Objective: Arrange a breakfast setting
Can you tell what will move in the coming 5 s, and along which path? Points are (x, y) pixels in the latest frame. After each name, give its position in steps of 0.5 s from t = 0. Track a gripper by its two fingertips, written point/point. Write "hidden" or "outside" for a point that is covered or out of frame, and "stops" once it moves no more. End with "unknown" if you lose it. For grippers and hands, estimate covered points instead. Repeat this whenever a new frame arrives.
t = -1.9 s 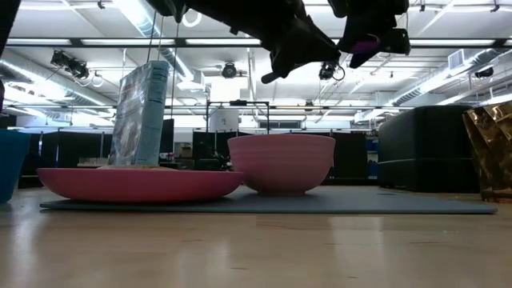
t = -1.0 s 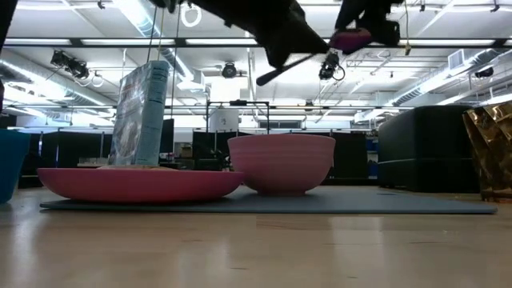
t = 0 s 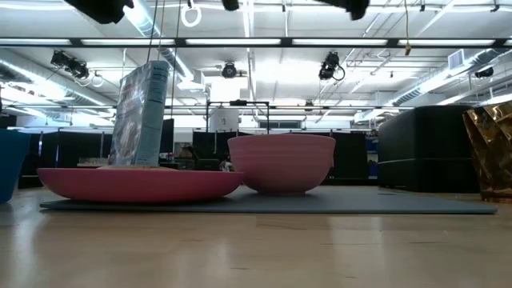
iridescent metal spoon: hidden hidden hidden hidden hidden hidden hidden hidden (386, 159) (361, 174) (355, 174)
robot's left gripper: outside outside outside outside outside outside (198, 27)/(200, 22) (183, 18)/(178, 11) (147, 13)/(127, 4) (136, 7)/outside (135, 9)/outside
robot's right gripper: outside outside outside outside outside (333, 9)/(334, 11) (478, 25)/(480, 26) (442, 136)/(444, 137) (403, 160)/(405, 161) (376, 179)/(378, 179) (368, 180)/(371, 181)

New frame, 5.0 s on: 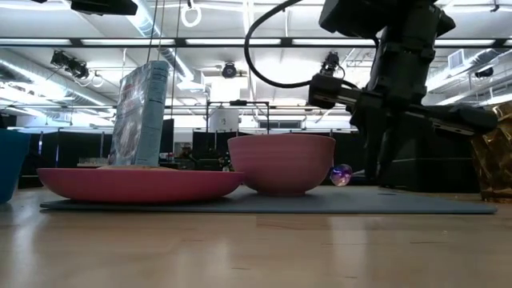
iridescent metal spoon: (355, 174) (358, 179) (361, 183) (360, 186) (359, 188) stops
robot's left gripper: (135, 9)/outside (135, 10)/outside (135, 10)/outside (135, 8)/outside (135, 8)/outside (134, 9)/outside (134, 9)/outside (132, 12)/outside (132, 12)/outside (132, 12)/outside (113, 1)/outside
robot's right gripper: (368, 180)/(371, 181) (377, 184)/(382, 185) (376, 183)/(388, 186) (370, 181)/(388, 186) (370, 195)/(386, 199) (363, 187)/(379, 189) (355, 192)/(371, 195) (360, 194)/(376, 196) (364, 194)/(380, 196) (364, 185)/(380, 188) (372, 128)/(387, 131)

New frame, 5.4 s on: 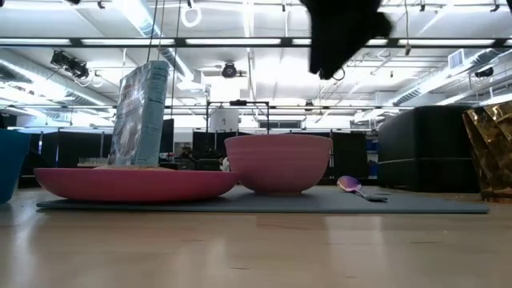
robot's left gripper: outside outside (169, 33)/(171, 22) (180, 72)/(187, 67) (180, 95)/(188, 89) (181, 97)/(190, 92) (180, 98)/(189, 93) stops
robot's right gripper: (312, 75)/(324, 80) (273, 110)/(293, 103) (267, 118)/(276, 120) (275, 132)/(278, 134) (272, 153)/(274, 153) (261, 153)/(261, 153) (249, 148)/(251, 148) (248, 146)/(251, 148) (248, 146)/(251, 149) (245, 149)/(247, 149) (245, 149)/(248, 150)

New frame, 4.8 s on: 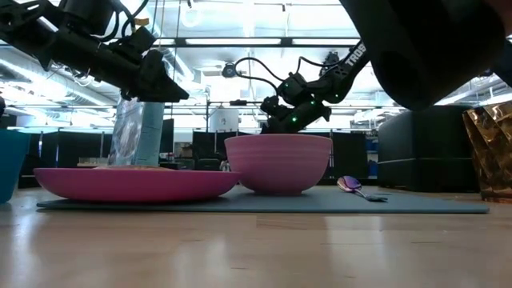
orange cup: hidden hidden (258, 148) (285, 131) (301, 131) (310, 143) (319, 154) stops
robot's left gripper: (180, 99)/(188, 96) (180, 99)/(188, 96) (179, 95)/(187, 92) (174, 97)/(181, 95) (178, 93)/(184, 89) (181, 89)/(186, 84) stops
robot's right gripper: (245, 149)/(248, 150) (246, 150)/(249, 151) (254, 131)/(256, 135) (278, 111)/(275, 120) (315, 112)/(315, 118) (315, 130)/(316, 133) (314, 134)/(317, 136) (317, 138)/(319, 139) (317, 138)/(320, 141) (323, 143)/(323, 145) (316, 131)/(316, 135)

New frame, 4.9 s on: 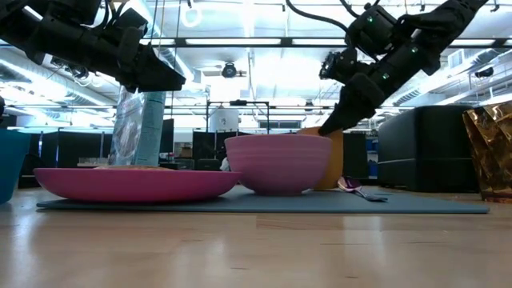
robot's left gripper: (182, 87)/(185, 81) (182, 86)/(185, 81) (182, 87)/(185, 82) (183, 85)/(185, 79) (161, 50)/(155, 34) outside outside outside outside outside (28, 42)/(28, 41)
robot's right gripper: (317, 133)/(317, 137) (317, 131)/(317, 134) (322, 134)/(321, 135) (322, 127)/(321, 128) (317, 83)/(316, 88) (311, 72)/(311, 77) (309, 65)/(310, 73) (309, 61)/(310, 72) (309, 61)/(310, 73) (308, 60)/(310, 72) (306, 52)/(307, 66)

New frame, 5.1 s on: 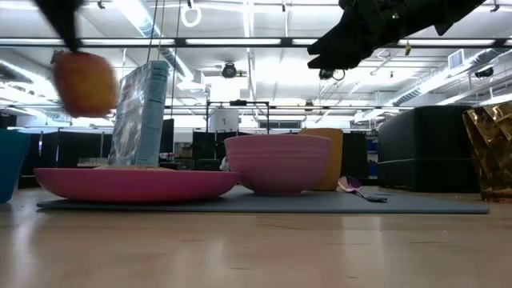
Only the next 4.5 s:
red-yellow apple: (86, 85) (170, 118) (186, 140) (189, 155) (187, 159) (191, 160) stops
robot's left gripper: (74, 55)/(74, 55) (164, 95)/(165, 95) (177, 127)/(178, 127) (184, 129)/(184, 129) (184, 135)/(184, 135) (184, 140)/(184, 140) (185, 140)/(187, 140) (187, 127)/(189, 126) (236, 28)/(232, 17) outside
robot's right gripper: (306, 52)/(307, 66) (313, 62)/(309, 75) (324, 56)/(312, 72) (337, 44)/(319, 66) (344, 44)/(324, 65) (346, 46)/(326, 67) (347, 47)/(326, 68) (357, 33)/(337, 51) (479, 22)/(443, 56) outside/(411, 22)

